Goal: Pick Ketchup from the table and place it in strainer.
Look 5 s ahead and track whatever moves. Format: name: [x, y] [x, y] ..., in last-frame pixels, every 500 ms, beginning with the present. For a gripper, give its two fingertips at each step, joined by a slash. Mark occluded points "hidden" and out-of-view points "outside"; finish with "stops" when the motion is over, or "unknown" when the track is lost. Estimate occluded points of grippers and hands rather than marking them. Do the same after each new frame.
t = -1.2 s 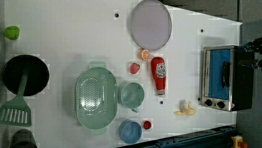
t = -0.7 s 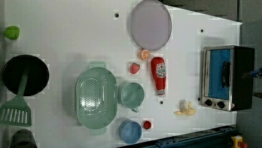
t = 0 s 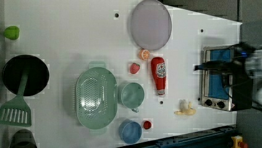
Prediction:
red ketchup bottle: [159, 75] [159, 75] [159, 75] [159, 75] [158, 74] [173, 75] [201, 61] [151, 79] [120, 90] [102, 94] [94, 96]
black robot gripper: [194, 68]/[206, 72] [172, 77]/[184, 77] [161, 76]/[173, 76] [153, 77]/[166, 76] [151, 77]/[163, 76] [167, 78]/[178, 77] [190, 64]/[204, 67] [141, 83]/[155, 85] [110, 91]/[124, 92] [93, 92]/[107, 92] [99, 83]/[117, 85]

